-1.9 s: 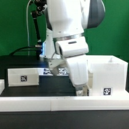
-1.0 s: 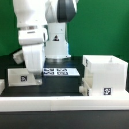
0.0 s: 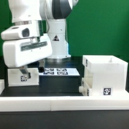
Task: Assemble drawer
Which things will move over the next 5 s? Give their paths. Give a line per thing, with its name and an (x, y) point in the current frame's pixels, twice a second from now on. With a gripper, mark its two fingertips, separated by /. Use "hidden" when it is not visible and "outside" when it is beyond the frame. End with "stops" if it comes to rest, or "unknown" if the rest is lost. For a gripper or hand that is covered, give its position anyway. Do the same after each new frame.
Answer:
white drawer tray with knob: (23, 77) (23, 77) (23, 77) (23, 77) (23, 77) (23, 77) (23, 77) (31, 76) (43, 72) (52, 69) (54, 70)
gripper: (28, 78)/(40, 73) (21, 71)/(38, 68) (21, 71)/(40, 69) (20, 70)/(38, 69) (25, 74)/(42, 73) (26, 79)/(43, 77) (34, 78)/(39, 78) (39, 78)/(40, 78) (55, 71)/(56, 71) (60, 68)/(61, 68) (58, 69)/(59, 69)

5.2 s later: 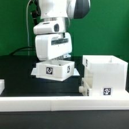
white drawer tray with knob: (55, 70) (60, 72) (65, 74) (70, 76) (72, 76) (73, 75) (73, 76) (75, 76) stops
gripper: (58, 70)/(58, 70) (59, 71)/(59, 71) (63, 73)/(63, 73) (65, 75)/(65, 74) (65, 76)/(65, 75) (66, 74)/(66, 73) (66, 75)/(66, 74) (69, 75)/(69, 74) (70, 75)/(70, 75) (69, 75)/(69, 75) (68, 76)/(67, 76)

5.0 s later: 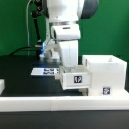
white drawer tray with knob: (76, 77) (78, 77) (81, 77) (81, 77) (81, 77) (81, 77) (81, 77) (81, 77) (82, 77) (85, 77) (89, 77)
gripper: (68, 76)/(67, 76) (70, 76)/(70, 75) (74, 75)/(74, 75) (74, 76)/(73, 74) (74, 69)/(72, 64) (61, 66)/(60, 61) (57, 69)/(56, 63) (48, 79)/(47, 73) (60, 79)/(58, 73) (71, 80)/(68, 73) (73, 80)/(70, 73)

